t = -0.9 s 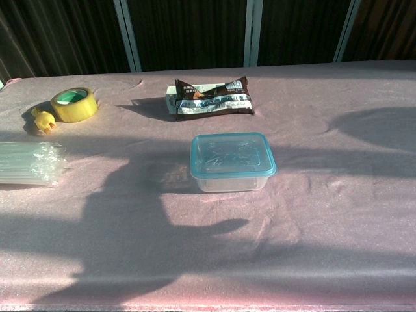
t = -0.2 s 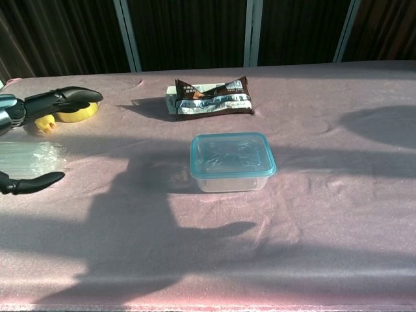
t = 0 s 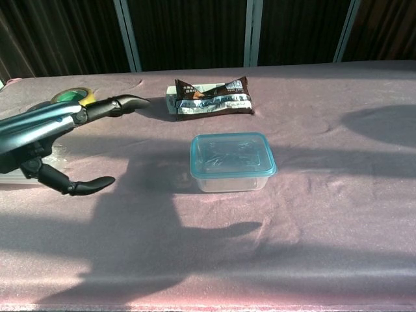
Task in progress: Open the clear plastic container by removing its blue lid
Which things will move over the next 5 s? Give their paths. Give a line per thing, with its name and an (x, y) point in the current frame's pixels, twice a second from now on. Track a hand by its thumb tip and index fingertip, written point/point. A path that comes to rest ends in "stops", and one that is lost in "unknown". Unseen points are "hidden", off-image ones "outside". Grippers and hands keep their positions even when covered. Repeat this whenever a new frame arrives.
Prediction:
blue plastic lid: (232, 155) (232, 155) (232, 155) (234, 153) (240, 154) (258, 166) (265, 173) (261, 173) (259, 175) (257, 174) (256, 173)
clear plastic container: (232, 164) (232, 164) (232, 164) (234, 163) (240, 164) (257, 175) (264, 182) (261, 183) (258, 184) stops
left robot hand: (114, 179)/(149, 103) (186, 181)/(214, 121) (203, 181)/(225, 124) (215, 181)/(232, 127) (223, 182)/(238, 126) (239, 195)/(257, 135) (244, 202)/(265, 139) (240, 203)/(261, 140) (238, 204)/(260, 141) stops
right robot hand: outside outside outside outside outside (392, 209)/(339, 141) (347, 208)/(320, 171) (306, 209)/(293, 187) (297, 207)/(290, 189) (297, 204)/(292, 188) (297, 198)/(294, 182)

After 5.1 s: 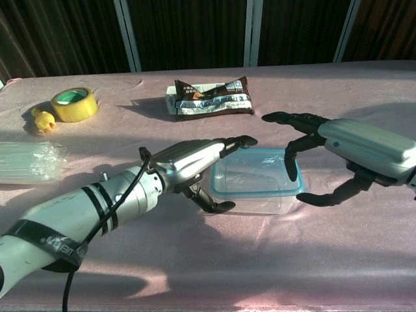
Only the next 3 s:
blue plastic lid: (256, 172) (255, 170) (263, 165) (267, 148) (288, 128) (322, 129) (327, 148)
clear plastic container: (255, 183) (254, 184) (259, 190) (253, 176) (231, 170) (213, 176) (205, 178)
left robot hand: (235, 205)/(257, 142) (232, 205)/(255, 142) (234, 208)/(260, 141) (230, 192)/(256, 124) (203, 166)/(227, 97) (151, 156)/(176, 92) (72, 164)/(99, 101)
right robot hand: (297, 196)/(294, 180) (291, 187)/(288, 170) (289, 177)/(289, 164) (292, 161)/(306, 154) (310, 139)/(327, 133) (340, 138)/(355, 133) (354, 168)/(334, 129)

